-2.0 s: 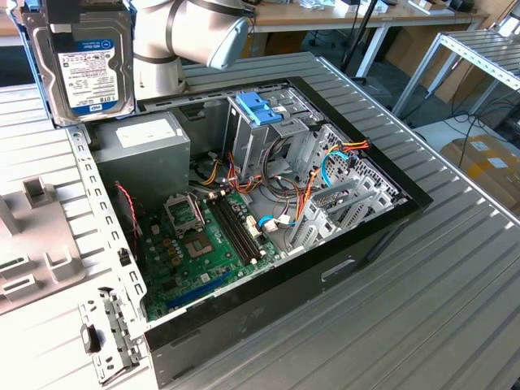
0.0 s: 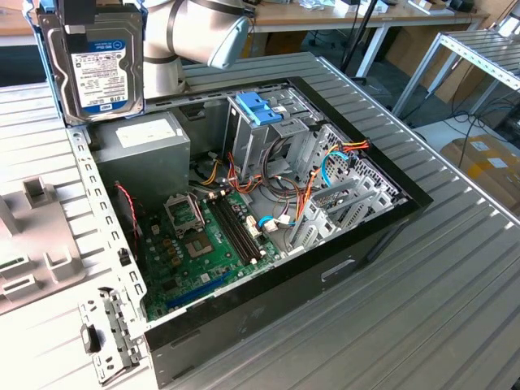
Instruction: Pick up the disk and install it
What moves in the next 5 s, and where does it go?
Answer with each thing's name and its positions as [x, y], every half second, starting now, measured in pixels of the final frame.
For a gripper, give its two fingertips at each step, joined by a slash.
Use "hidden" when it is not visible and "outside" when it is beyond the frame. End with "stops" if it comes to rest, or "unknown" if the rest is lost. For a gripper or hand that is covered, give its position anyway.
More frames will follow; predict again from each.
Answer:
hard disk in blue caddy: [93, 63] [96, 63] [99, 64] [103, 64] [106, 64] [108, 64] [111, 64] [114, 65] [117, 65] [120, 66] [123, 66]
gripper: [72, 44]/[81, 59] [75, 44]/[84, 59] [78, 44]/[86, 59] [83, 45]/[91, 59] [86, 45]/[94, 59] [89, 45]/[98, 59] [92, 45]/[100, 59] [94, 45]/[103, 59] [98, 45]/[107, 59] [102, 45]/[111, 59] [105, 45]/[114, 59]

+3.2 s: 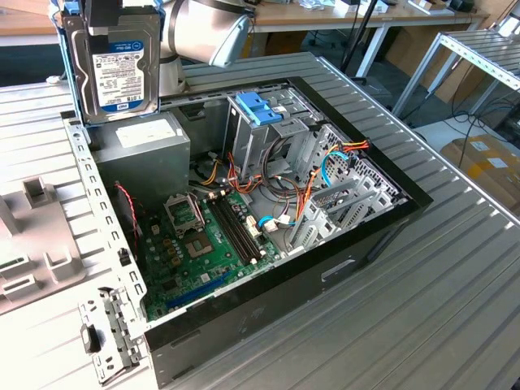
hard disk in blue caddy: [112, 64] [115, 65] [118, 65] [121, 66] [124, 67] [126, 69] [129, 70] [131, 72] [133, 74] [135, 76] [136, 78]
gripper: [93, 45]/[102, 59] [96, 45]/[104, 59] [100, 45]/[109, 59] [103, 45]/[112, 59] [106, 46]/[115, 60] [108, 48]/[117, 62] [110, 51]/[120, 65] [113, 54]/[123, 68] [115, 55]/[124, 70] [117, 57]/[126, 71] [118, 58]/[128, 73]

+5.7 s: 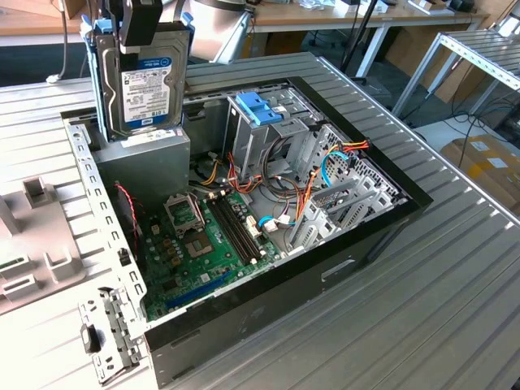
hard disk in blue caddy: [139, 80] [141, 82] [143, 84] [146, 86] [150, 88] [155, 92] [162, 96] [170, 99] [178, 103] [184, 107] [187, 109]
gripper: [121, 60]/[131, 75] [124, 62]/[133, 77] [126, 64]/[135, 79] [129, 66]/[138, 81] [132, 68]/[142, 83] [140, 73]/[150, 88] [158, 83]/[169, 99] [161, 85]/[172, 101] [164, 87]/[175, 103] [166, 89]/[178, 105] [169, 91]/[181, 107]

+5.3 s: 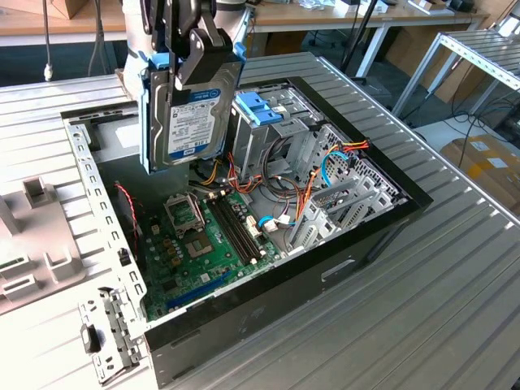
hard disk in blue caddy: [188, 110] [193, 112] [196, 114] [199, 116] [202, 118] [205, 121] [208, 122] [211, 124] [214, 127] [218, 129] [222, 132]
gripper: [171, 92]/[183, 108] [174, 94]/[186, 110] [177, 96]/[189, 112] [181, 98]/[193, 115] [184, 100]/[196, 117] [187, 102]/[199, 119] [190, 104]/[203, 121] [193, 106]/[206, 123] [198, 108]/[210, 126] [201, 110]/[214, 128] [205, 112]/[218, 130]

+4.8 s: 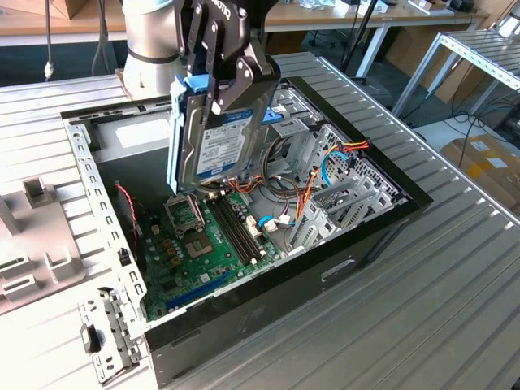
hard disk in blue caddy: [220, 131] [225, 133] [229, 135] [232, 137] [235, 139] [239, 141] [243, 144] [248, 147] [252, 150] [256, 153] [259, 156]
gripper: [203, 112]/[216, 129] [207, 113]/[220, 131] [212, 116]/[225, 134] [215, 118]/[229, 136] [219, 120]/[232, 138] [224, 122]/[237, 140] [229, 125]/[243, 143] [233, 127]/[247, 146] [238, 130]/[252, 149] [241, 133]/[255, 151] [244, 137]/[259, 156]

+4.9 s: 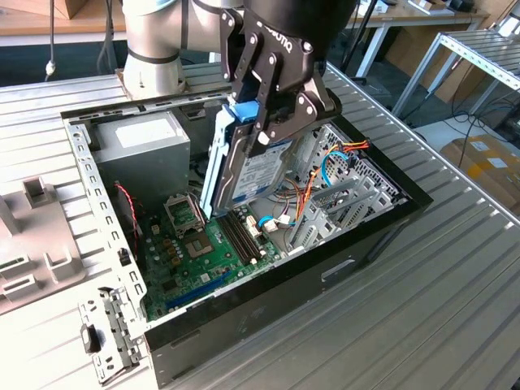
hard disk in blue caddy: [258, 156] [261, 158] [264, 158] [266, 157] [269, 156] [270, 155] [271, 156] [273, 159] [276, 161] [278, 163] [279, 163]
gripper: [243, 136]/[258, 155] [247, 140]/[262, 159] [248, 138]/[263, 158] [251, 136]/[267, 155] [254, 134]/[269, 154] [256, 134]/[272, 154] [256, 135]/[272, 155] [259, 138]/[275, 158] [261, 140]/[278, 161] [264, 141]/[280, 162] [267, 141]/[283, 161]

